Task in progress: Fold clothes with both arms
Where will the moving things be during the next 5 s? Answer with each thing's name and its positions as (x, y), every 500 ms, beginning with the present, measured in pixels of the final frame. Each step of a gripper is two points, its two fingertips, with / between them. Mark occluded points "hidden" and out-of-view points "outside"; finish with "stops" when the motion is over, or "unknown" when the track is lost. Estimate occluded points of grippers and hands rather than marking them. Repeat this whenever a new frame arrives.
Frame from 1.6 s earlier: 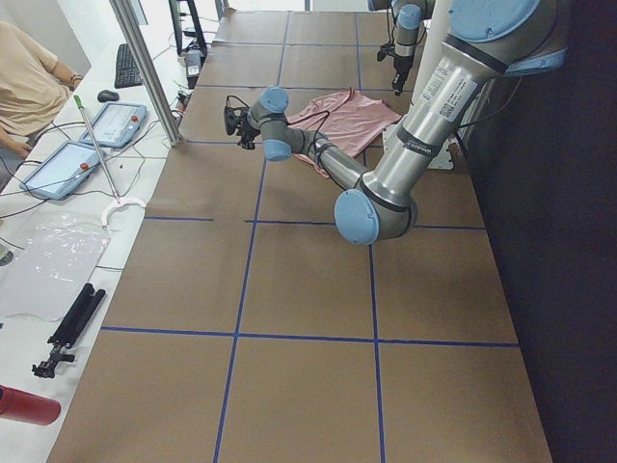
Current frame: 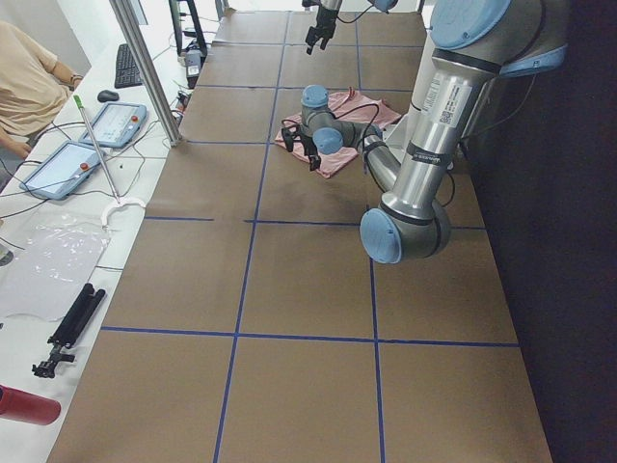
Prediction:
pink shirt: (339, 129) (339, 129) (339, 129) (339, 129) (339, 129) (339, 129) (334, 131) (328, 133) (314, 140) (304, 146) (302, 147)
robot's left gripper: (313, 170)/(308, 157) (320, 176)/(316, 164) (320, 176)/(316, 165) (326, 173)/(321, 162) (332, 175)/(328, 164) (335, 177)/(331, 166) (331, 172)/(330, 171) (315, 172)/(315, 172) (267, 175)/(267, 175) (234, 182)/(233, 176) (251, 161)/(250, 151)
robot's right gripper: (308, 55)/(321, 50) (306, 55)/(318, 50) (306, 58)/(318, 52) (308, 60)/(319, 54) (307, 61)/(318, 56) (308, 62)/(319, 56) (310, 62)/(321, 57) (310, 62)/(321, 57) (313, 63)/(324, 57) (317, 68)/(328, 63) (329, 93)/(339, 87)

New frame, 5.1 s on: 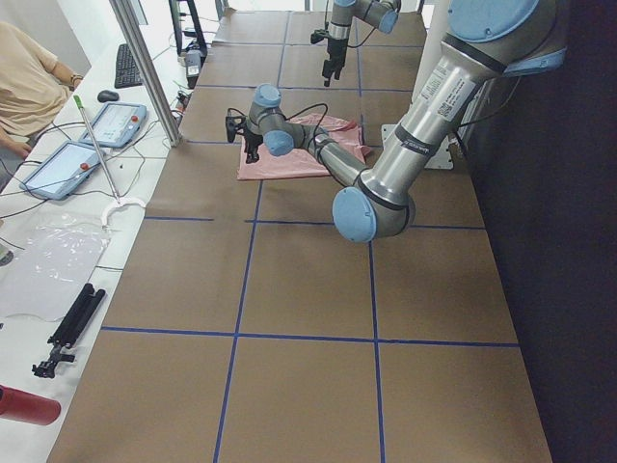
robot's left gripper: (253, 159)/(252, 149) (255, 158)/(253, 148) (255, 158)/(254, 148) (256, 158)/(254, 148) (256, 157)/(254, 147) (256, 156)/(254, 146) (257, 153)/(255, 143) (264, 146)/(261, 136) (309, 148)/(303, 137) (352, 165)/(342, 153) (366, 172)/(357, 161)
robot's right gripper: (332, 101)/(342, 94) (340, 122)/(348, 115) (341, 127)/(349, 120) (343, 129)/(350, 122) (346, 130)/(352, 123) (347, 130)/(352, 126) (349, 129)/(351, 127) (350, 127)/(350, 127) (350, 124)/(350, 124) stops

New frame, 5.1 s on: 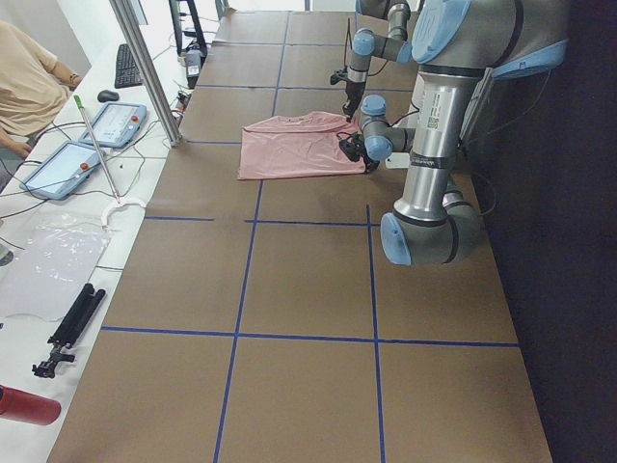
pink shirt: (302, 147) (302, 147) (302, 147) (301, 147) (298, 147) (295, 148) (290, 151) (281, 154) (271, 157) (265, 159) (266, 159)
robot's left gripper: (367, 172)/(358, 162) (369, 172)/(361, 163) (367, 172)/(363, 166) (364, 168)/(364, 168) (366, 138)/(366, 138) (323, 136)/(322, 136) (290, 152)/(290, 152) (270, 160)/(270, 160) (237, 189)/(236, 186) (236, 181)/(234, 161) (230, 196)/(234, 173)
robot's right gripper: (349, 122)/(349, 122) (348, 122)/(349, 122) (348, 122)/(348, 121) (348, 122)/(348, 121) (351, 107)/(351, 107) (319, 102)/(320, 102) (284, 116)/(285, 115) (268, 125)/(269, 125) (248, 124)/(254, 120) (242, 113)/(254, 108) (248, 69)/(258, 64)

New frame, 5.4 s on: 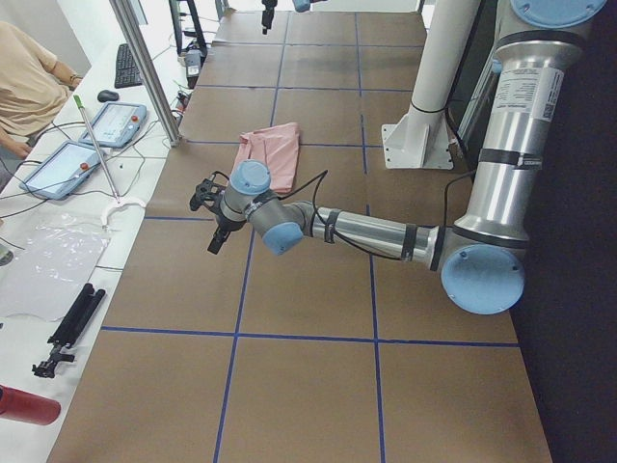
robot's left gripper: (215, 248)/(229, 223) (196, 318)/(215, 285) (233, 344)/(245, 305) (265, 345)/(275, 309) (272, 338)/(282, 305) (275, 327)/(286, 295) (281, 331)/(291, 298) (285, 339)/(295, 306) stops
robot's right gripper: (264, 37)/(268, 33) (277, 15)/(278, 8) (289, 16)/(288, 9) (297, 20)/(296, 13) (302, 20)/(301, 13) (306, 24)/(304, 16) (312, 26)/(311, 19) stops

